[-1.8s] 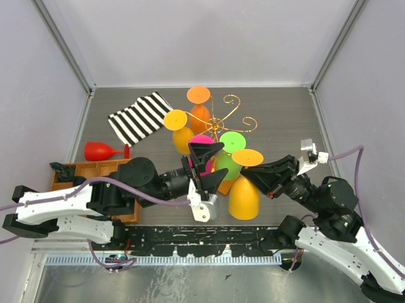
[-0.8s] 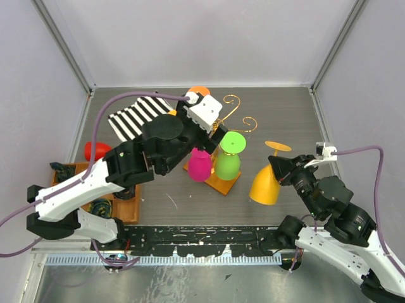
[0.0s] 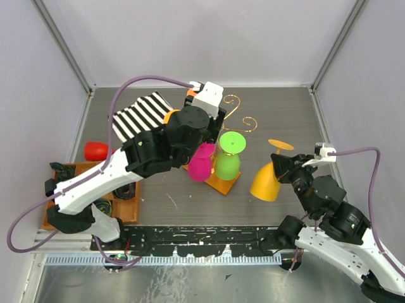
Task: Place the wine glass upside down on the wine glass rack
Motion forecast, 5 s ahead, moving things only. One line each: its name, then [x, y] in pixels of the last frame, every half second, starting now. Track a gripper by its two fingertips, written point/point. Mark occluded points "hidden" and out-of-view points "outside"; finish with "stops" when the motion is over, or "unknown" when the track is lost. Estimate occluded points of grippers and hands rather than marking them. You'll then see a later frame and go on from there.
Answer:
gold wire rack with wooden base: [214, 148] [214, 148] [214, 148] [214, 148] [214, 148] [214, 148] [213, 147] [213, 147] [213, 149] [210, 150] [208, 154]
green wine glass: [229, 156] [229, 156] [229, 156] [229, 156] [229, 156] [231, 157] [229, 155] [229, 154] [227, 156] [219, 159] [212, 167]
pink wine glass: [200, 158] [200, 158] [200, 158] [200, 158] [200, 158] [200, 158] [199, 157] [199, 157] [196, 157] [187, 156] [181, 159]
robot's left gripper: [203, 112]/[219, 119] [213, 120]/[226, 122] [212, 120]/[227, 122] [209, 116]/[223, 118] [212, 117]/[221, 118] [210, 119]/[220, 120] [213, 119]/[217, 120] [216, 119]/[218, 121] [217, 120]/[218, 122] [215, 124]/[216, 125] [211, 129]/[212, 131]

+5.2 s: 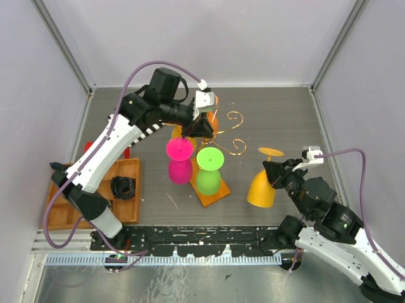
yellow wine glass: [263, 181] [256, 171] [247, 162] [237, 155] [229, 155] [226, 158] [230, 160] [230, 159] [227, 159] [232, 157] [239, 155]
green wine glass: [209, 171] [208, 171] [206, 172] [203, 174] [200, 175] [198, 175] [197, 175] [196, 177] [196, 176] [200, 174] [210, 171]
robot's right gripper: [265, 162]/[267, 161] [253, 153]/[255, 153] [250, 147]/[252, 146] [233, 147]/[235, 146] [225, 148]/[226, 146] [218, 156]/[220, 154] [226, 157]/[228, 155] [225, 151]/[227, 149] [225, 154]/[231, 148] [239, 162]/[246, 155] [255, 164]/[262, 158]

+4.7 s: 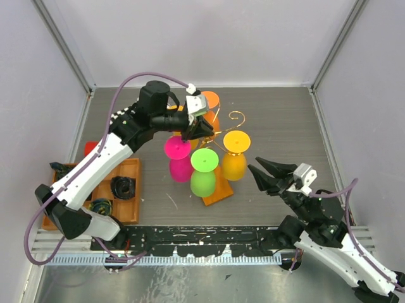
red wine glass: [104, 151] [104, 151] [104, 151] [104, 151] [104, 151] [104, 151] [104, 151] [104, 151] [104, 151] [95, 136] [86, 113]
green wine glass: [204, 172] [216, 170] stops
robot's left gripper: [213, 130]/[213, 132] [213, 123]/[215, 130] [205, 107]/[209, 117] [145, 95]/[161, 102] [116, 130]/[134, 129] [117, 145]/[130, 142] [122, 151]/[129, 149] [125, 151]/[128, 151] [125, 151]/[125, 151] [124, 133]/[124, 133] [117, 117]/[117, 117]
robot's right gripper: [249, 164]/[255, 157] [255, 165]/[262, 158] [258, 163]/[265, 157] [260, 161]/[268, 157] [259, 158]/[268, 156] [260, 159]/[270, 157] [260, 159]/[270, 157] [260, 159]/[270, 157] [260, 159]/[270, 157] [262, 158]/[272, 157] [270, 153]/[280, 152]

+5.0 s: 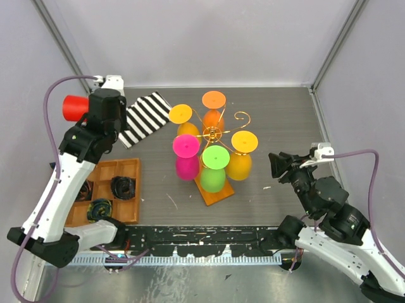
red wine glass: [87, 110] [155, 108] [215, 110] [236, 132] [255, 150] [258, 151] [266, 142] [281, 145] [262, 170] [248, 181] [247, 183]
robot's left gripper: [119, 116]/[119, 116] [155, 110]/[155, 110] [227, 152]/[227, 152] [242, 184]/[242, 184] [245, 185]/[245, 185] [249, 186]/[249, 186] [247, 178]/[249, 195] [206, 152]/[220, 176] [198, 151]/[215, 173] [208, 160]/[224, 182] [225, 174]/[233, 185]
robot's right gripper: [270, 153]/[280, 152] [277, 151]/[287, 149] [272, 150]/[280, 145] [264, 159]/[271, 150] [253, 166]/[261, 155] [238, 170]/[241, 165] [248, 162]/[249, 160] [266, 155]/[268, 153] [257, 164]/[259, 161] [251, 166]/[252, 164] [252, 166]/[253, 164]

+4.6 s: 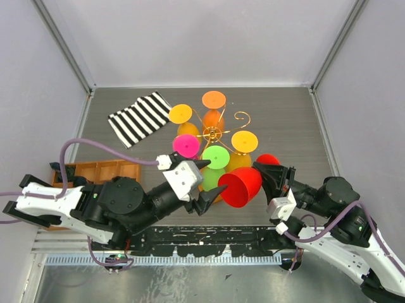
red wine glass: [246, 182] [248, 184] [249, 186] [251, 185] [257, 171] [275, 156] [276, 148] [277, 151] [280, 156] [280, 156] [287, 160]
robot's left gripper: [212, 163]/[227, 184] [228, 175]/[233, 182] [231, 178]/[231, 178] [226, 175]/[226, 175] [231, 167]/[231, 167] [253, 164]/[253, 164] [247, 159]/[247, 159] [256, 165]/[256, 165] [262, 173]/[262, 173] [260, 172]/[261, 173] [252, 180]/[264, 189]
robot's right gripper: [251, 166]/[252, 163] [252, 167]/[253, 164] [254, 169]/[255, 166] [274, 181]/[282, 170] [297, 171]/[310, 159] [289, 146]/[299, 140] [294, 141]/[298, 136] [290, 133]/[290, 130] [290, 130]/[290, 129] [292, 127]/[292, 127] [298, 128]/[298, 128]

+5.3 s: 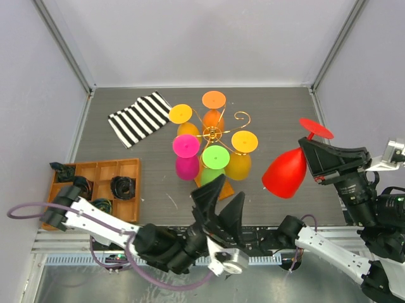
red wine glass: [292, 163] [272, 177] [259, 190] [253, 197] [252, 198] [254, 196] [254, 196] [253, 196] [262, 186] [269, 182] [273, 184]
robot's left gripper: [226, 175]/[244, 192] [200, 164]/[215, 187] [221, 178]/[230, 194] [224, 179]/[231, 189] [230, 183]/[230, 183] [229, 182]/[229, 182] [230, 183]/[230, 183] [226, 176]/[235, 188] [207, 139]/[227, 161] [201, 124]/[224, 137] [200, 126]/[216, 133]
robot's right gripper: [300, 137]/[301, 136] [270, 157]/[271, 155] [242, 173]/[242, 171] [237, 183]/[237, 181] [235, 185]/[235, 183] [236, 185]/[237, 179] [238, 182]/[239, 181] [239, 179]/[239, 177] [260, 163]/[261, 161] [262, 161]/[264, 159] [269, 162]/[270, 161]

